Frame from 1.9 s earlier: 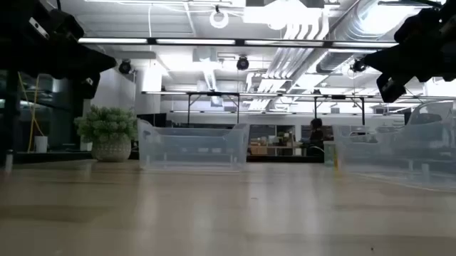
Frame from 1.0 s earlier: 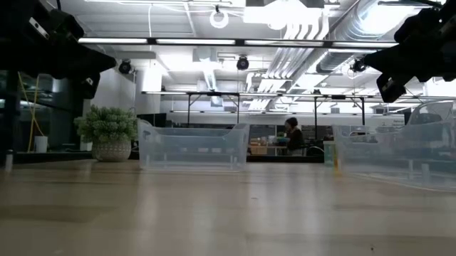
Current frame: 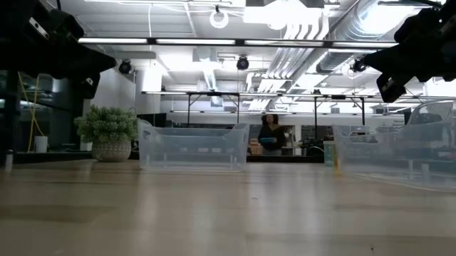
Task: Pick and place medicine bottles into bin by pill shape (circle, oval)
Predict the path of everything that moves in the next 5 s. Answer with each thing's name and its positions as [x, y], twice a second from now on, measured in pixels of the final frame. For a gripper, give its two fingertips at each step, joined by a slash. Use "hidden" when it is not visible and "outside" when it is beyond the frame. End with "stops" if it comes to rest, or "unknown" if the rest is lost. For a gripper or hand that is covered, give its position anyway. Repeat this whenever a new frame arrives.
robot's left gripper: [115, 63]/[115, 63] [115, 63]/[115, 63] [115, 63]/[115, 63] [115, 63]/[115, 63] [115, 63]/[115, 63] [115, 63]/[115, 63] [115, 63]/[115, 63] [115, 63]/[115, 63] [115, 63]/[115, 62] [121, 37]/[121, 36] outside
robot's right gripper: [363, 63]/[363, 63] [363, 63]/[363, 63] [363, 63]/[363, 63] [363, 63]/[363, 63] [363, 63]/[363, 63] [363, 63]/[363, 63] [363, 63]/[363, 63] [363, 63]/[363, 63] [357, 36]/[357, 36] outside [338, 4]/[338, 5]

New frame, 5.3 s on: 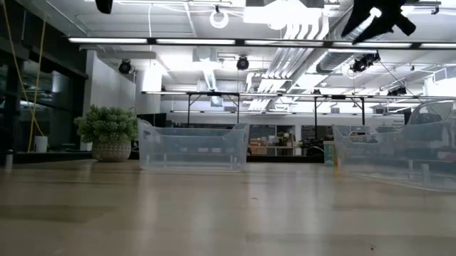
amber pill bottle: [341, 154] [341, 154] [341, 154] [341, 154] [341, 154] [341, 154] [341, 154] [341, 152] [339, 126] [316, 54] [338, 17]
robot's right gripper: [342, 41]/[353, 47] [337, 106]/[354, 107] [329, 135]/[346, 135] [329, 144]/[346, 145] [331, 145]/[345, 145] [332, 145]/[346, 145] [334, 145]/[345, 145] [334, 145]/[345, 145] [335, 114]/[342, 116] [314, 39]/[317, 47] [344, 0]/[346, 11]

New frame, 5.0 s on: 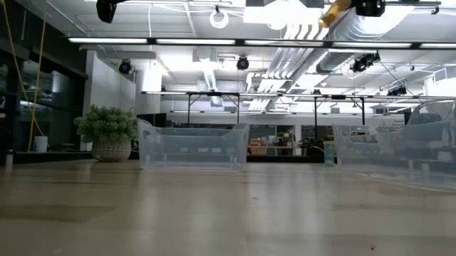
amber pill bottle: [333, 11] [403, 91] [401, 130] [397, 139] [395, 145] [395, 150] [395, 156] stops
robot's right gripper: outside/[343, 9] [397, 80]/[404, 86] [393, 118]/[403, 119] [384, 131]/[394, 131] [384, 132]/[394, 132] [380, 132]/[399, 133] [347, 61]/[359, 72] [280, 6]/[284, 22] outside/[263, 13] outside/[271, 3] outside

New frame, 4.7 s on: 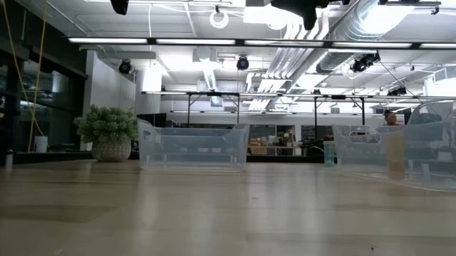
robot's left gripper: outside outside [161, 0]/outside outside outside outside outside outside outside outside outside
robot's right gripper: outside/[271, 3] outside outside outside outside [272, 1]/[272, 1] [274, 7]/[274, 7] [275, 12]/[275, 12] stops

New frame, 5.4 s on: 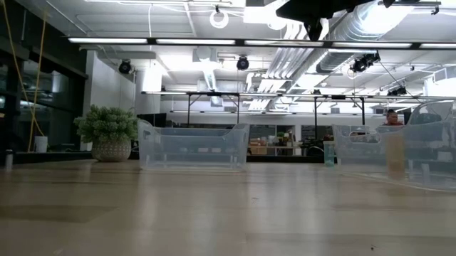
clear bottle of red pills: hidden hidden hidden hidden [227, 4] [232, 4] hidden hidden hidden [168, 131] [163, 151]
robot's left gripper: outside outside outside outside outside outside outside outside [201, 42]/[201, 41] [165, 128]/[163, 128] [164, 137]/[163, 137]
robot's right gripper: [275, 15]/[275, 15] [275, 15]/[275, 15] [275, 15]/[275, 15] [275, 12]/[275, 12] outside stops

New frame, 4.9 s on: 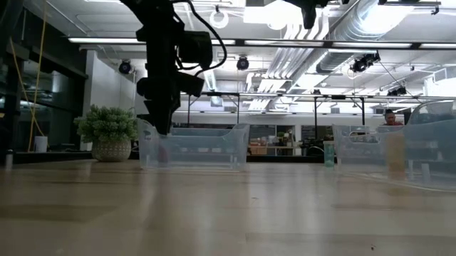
robot's left gripper: [164, 137]/[163, 137] [164, 137]/[162, 137] [167, 118]/[164, 116] [200, 22]/[202, 7] outside outside outside outside stops
robot's right gripper: outside outside outside outside outside outside outside outside [288, 40]/[294, 47] [308, 104]/[322, 110] [318, 136]/[333, 139]

